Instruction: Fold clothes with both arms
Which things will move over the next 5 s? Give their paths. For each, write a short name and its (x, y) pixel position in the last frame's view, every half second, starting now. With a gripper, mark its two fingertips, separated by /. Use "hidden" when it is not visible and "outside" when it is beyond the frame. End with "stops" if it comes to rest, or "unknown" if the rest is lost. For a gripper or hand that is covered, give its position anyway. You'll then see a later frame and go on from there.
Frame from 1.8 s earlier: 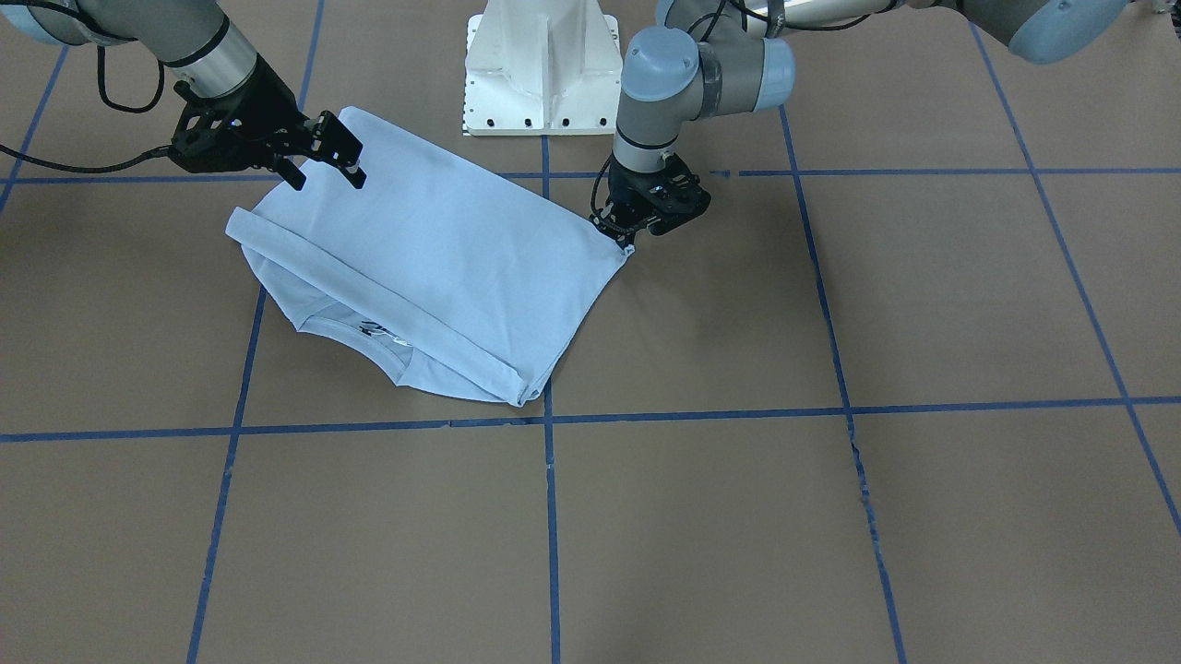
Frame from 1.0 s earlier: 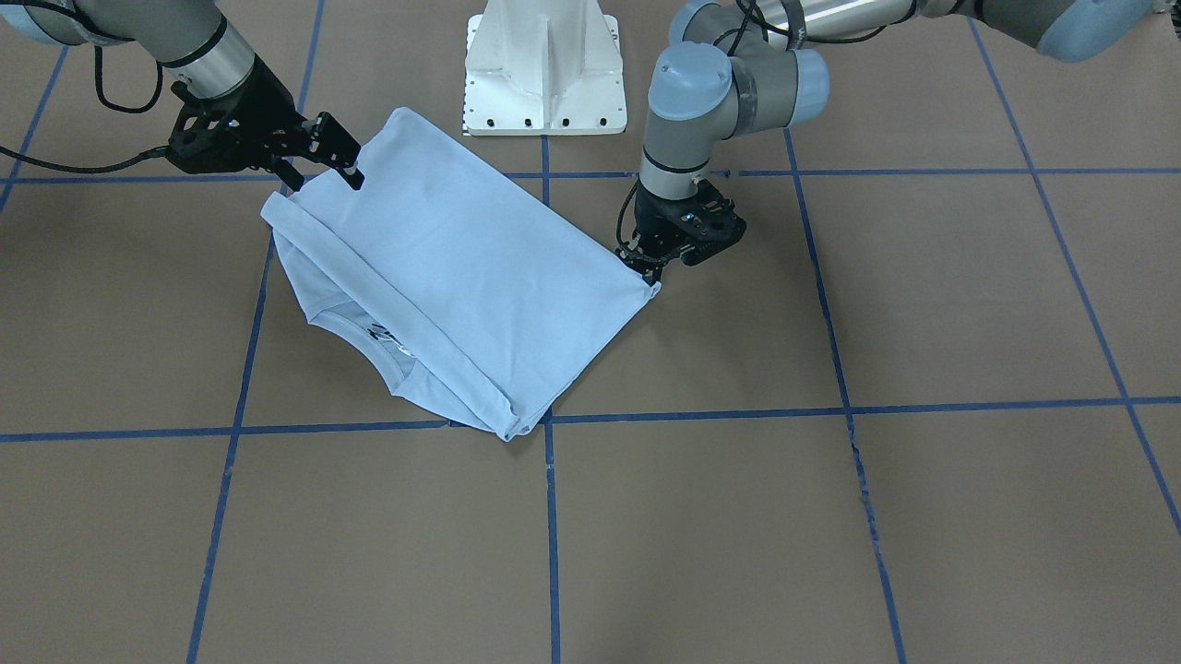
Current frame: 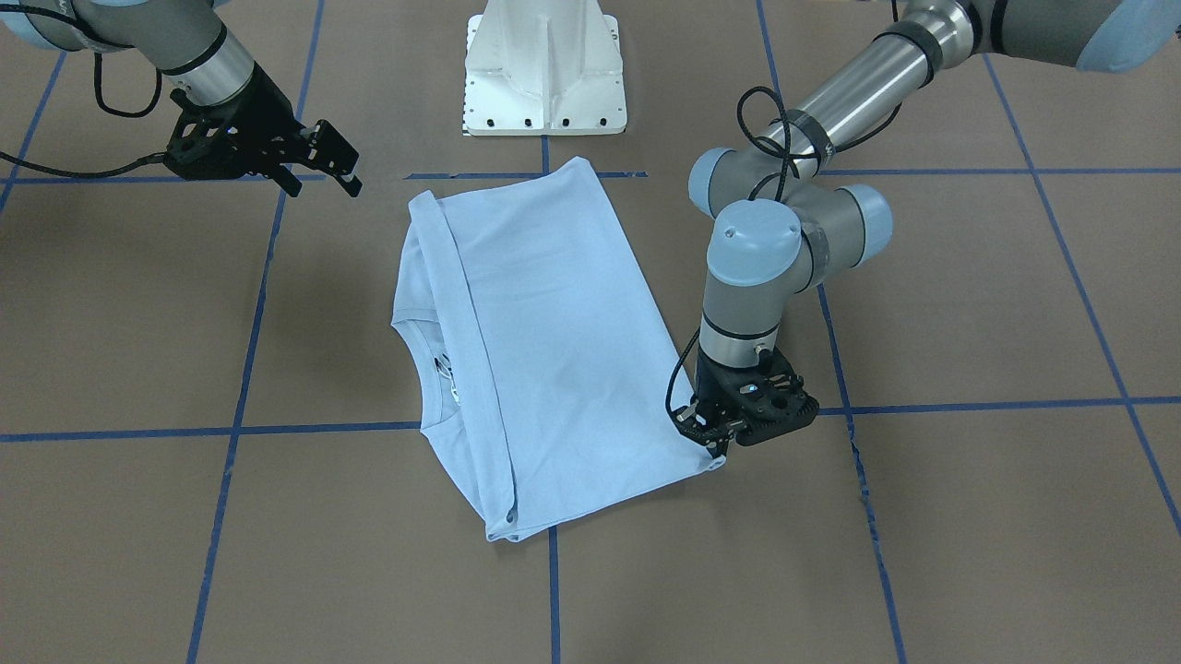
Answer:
light blue T-shirt: (543, 350) (543, 364) (543, 376) stops
robot's left gripper: (714, 456)/(714, 456) (677, 520)/(677, 520) (690, 537)/(674, 539) (738, 505)/(673, 512) (783, 444)/(711, 441) (781, 396)/(710, 389) (778, 388)/(707, 381) (775, 387)/(705, 380) stops
robot's right gripper: (357, 193)/(302, 194) (355, 196)/(300, 196) (359, 206)/(303, 206) (398, 229)/(338, 227) (473, 229)/(408, 233) (495, 224)/(433, 240) (501, 212)/(442, 228) (505, 204)/(448, 221) (499, 203)/(455, 217) (486, 206)/(463, 215) (483, 205)/(468, 212)

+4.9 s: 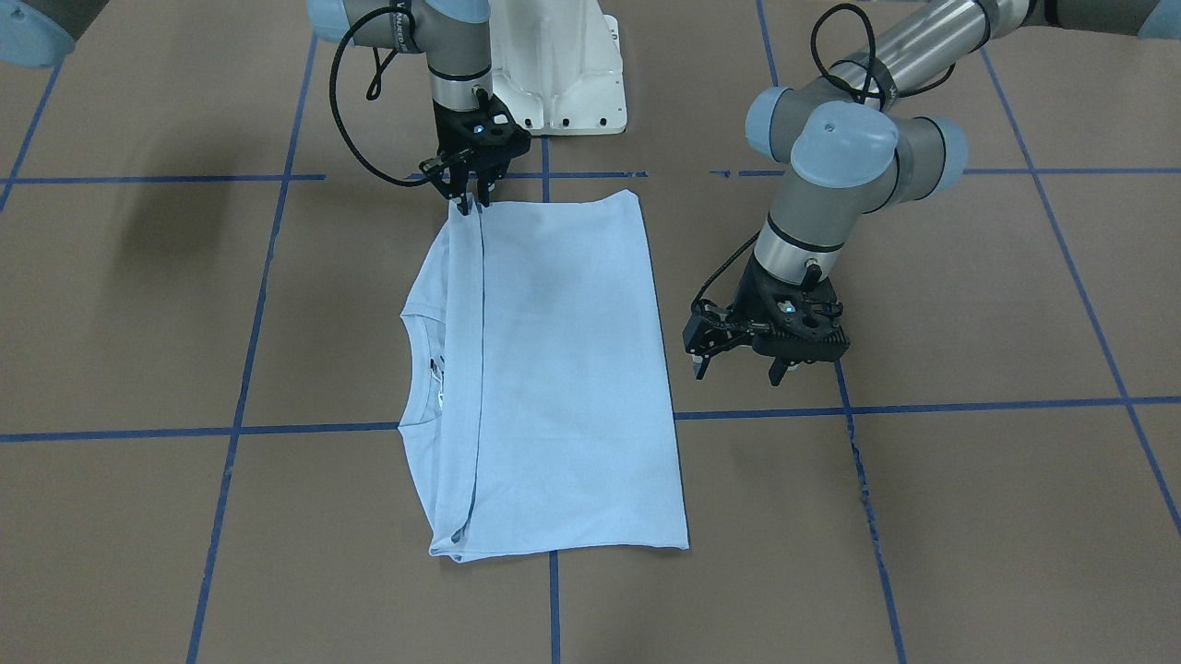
light blue T-shirt: (543, 376) (542, 376) (541, 375) (541, 374) (523, 369) (507, 363) stops
robot's left gripper: (768, 383)/(699, 376) (767, 381)/(697, 374) (764, 381)/(695, 373) (763, 381)/(694, 374) (764, 382)/(694, 374) (758, 380)/(689, 371) (750, 372)/(681, 362) (749, 372)/(680, 361) (749, 372)/(679, 360) (746, 370)/(675, 357) (741, 368)/(670, 355)
robot's right gripper: (483, 205)/(468, 212) (475, 211)/(473, 211) (470, 216)/(469, 216) (418, 225)/(417, 225) (368, 202)/(366, 202) (399, 212)/(357, 213) (444, 258)/(377, 263) (440, 374)/(370, 383) (447, 412)/(378, 423) (429, 423)/(359, 436) (392, 443)/(320, 457)

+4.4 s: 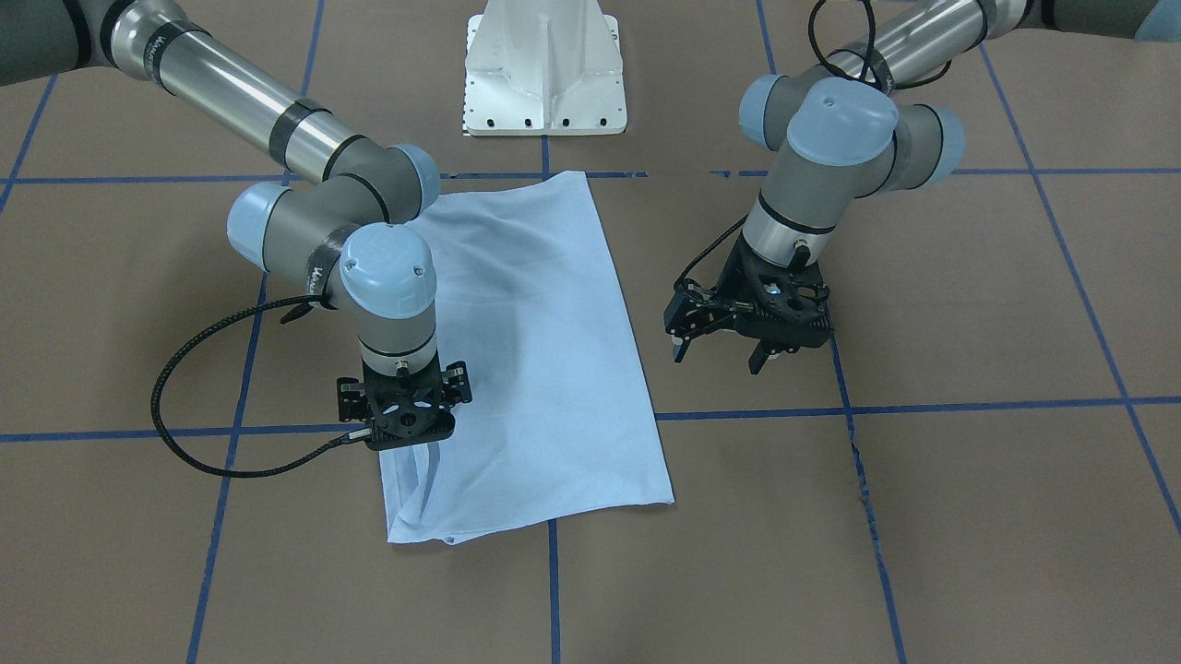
robot's left gripper: (747, 370)/(676, 358) (742, 368)/(672, 355) (736, 368)/(665, 354) (730, 351)/(662, 341) (674, 265)/(618, 273) (615, 196)/(569, 210) (601, 172)/(556, 189) (592, 172)/(550, 188) (590, 177)/(552, 191) (588, 179)/(553, 192) (581, 182)/(557, 191)
robot's right gripper: (436, 419)/(366, 431) (405, 437)/(333, 451) (373, 454)/(299, 468) (395, 440)/(319, 457) (394, 370)/(321, 390) (400, 316)/(329, 333) stops

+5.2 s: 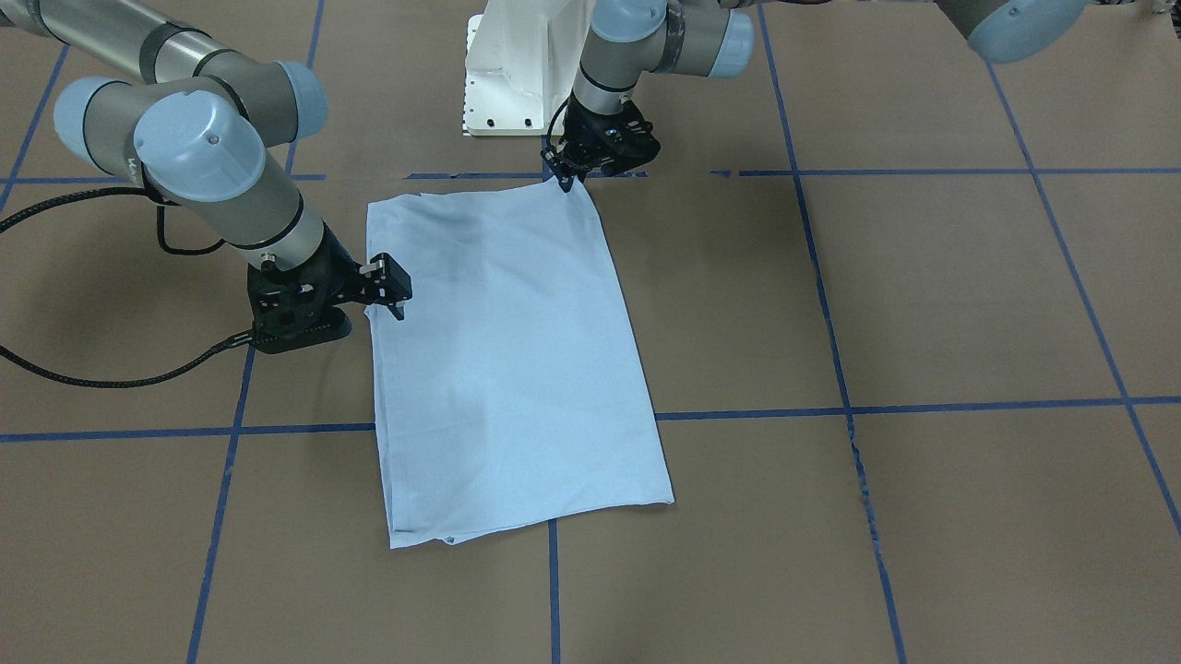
light blue T-shirt: (507, 363) (507, 363) (507, 363) (507, 363) (507, 362) (507, 362) (507, 361) (507, 360) (505, 356) (505, 351) (509, 329)
robot's left gripper: (575, 185)/(561, 190) (569, 185)/(567, 186) (570, 182)/(568, 182) (567, 179)/(565, 180) (564, 177)/(562, 178) (562, 175)/(560, 176) (559, 172)/(558, 172) (559, 171)/(557, 172) (559, 171)/(557, 171) (561, 167)/(559, 168) (579, 144)/(577, 144)
robot's right gripper: (399, 315)/(329, 331) (396, 315)/(327, 330) (419, 297)/(353, 298) (437, 244)/(379, 232) (432, 222)/(377, 210) (425, 222)/(371, 209) (425, 222)/(371, 209) (416, 222)/(387, 215) (405, 219)/(401, 218) (410, 213)/(406, 212) (422, 194)/(419, 193)

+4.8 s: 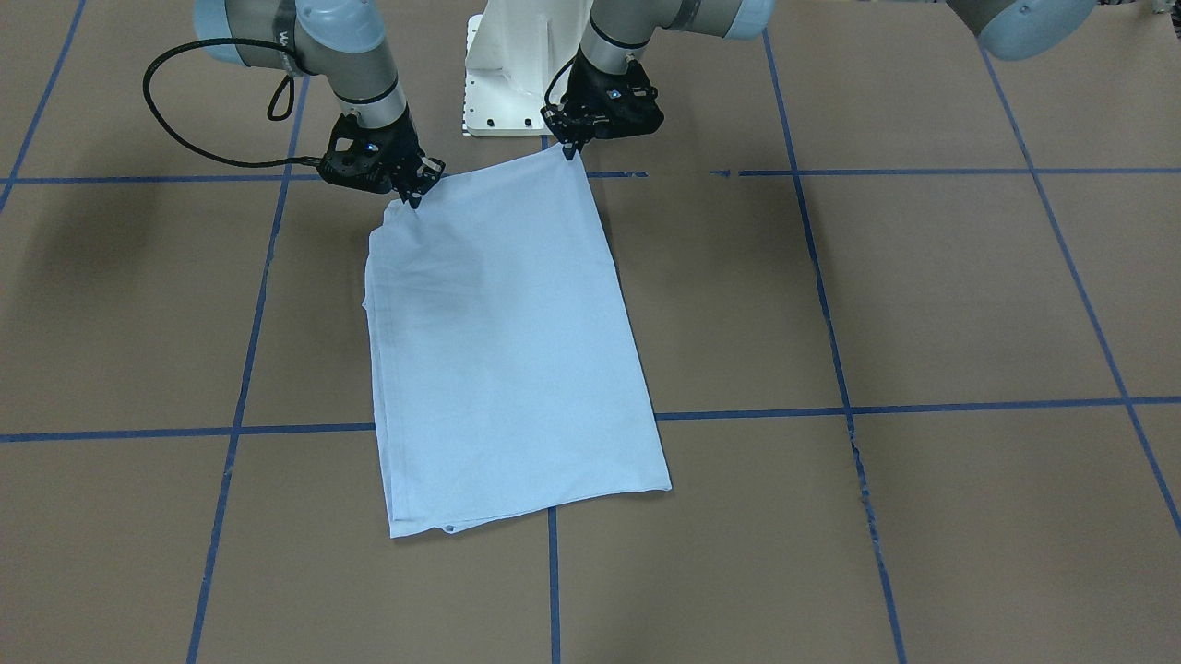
light blue T-shirt: (506, 347) (513, 306) (519, 285) (520, 297) (518, 320) (512, 354) (509, 371) stops
robot's left gripper: (570, 157)/(568, 157) (593, 124)/(591, 124) (597, 99)/(595, 99) (596, 127)/(594, 127) (602, 217)/(600, 217) (611, 372)/(608, 373) (680, 443)/(641, 450) (759, 424)/(692, 430) (825, 387)/(756, 383) (818, 362)/(747, 356) (807, 359)/(735, 351)
robot's right gripper: (417, 205)/(413, 204) (433, 163)/(429, 163) (441, 124)/(437, 124) (442, 173)/(439, 173) (434, 265)/(430, 264) (433, 379)/(428, 377) (420, 452)/(383, 439) (465, 425)/(396, 404) (471, 389)/(402, 379) (437, 394)/(366, 395) (400, 423)/(327, 427)

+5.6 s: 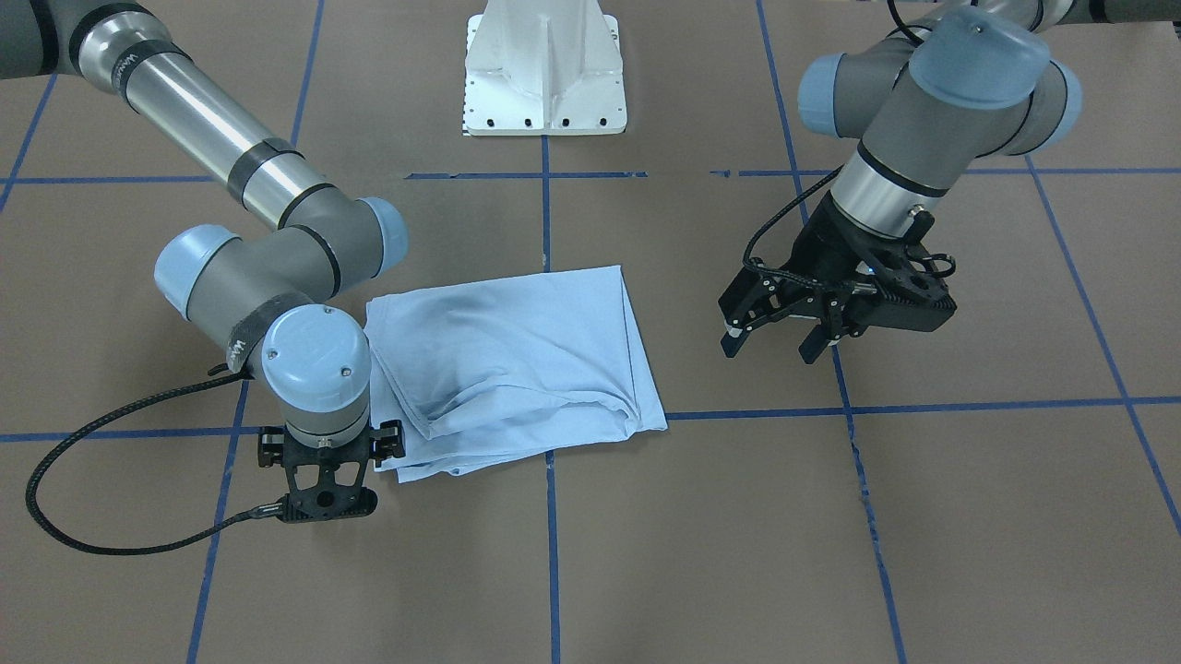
robot's left gripper: (807, 362)/(734, 355) (902, 392)/(822, 384) (1130, 415)/(1035, 402) outside outside outside outside outside outside outside outside
robot's right gripper: (349, 484)/(268, 491) (181, 517)/(84, 527) outside outside outside outside outside outside outside outside outside

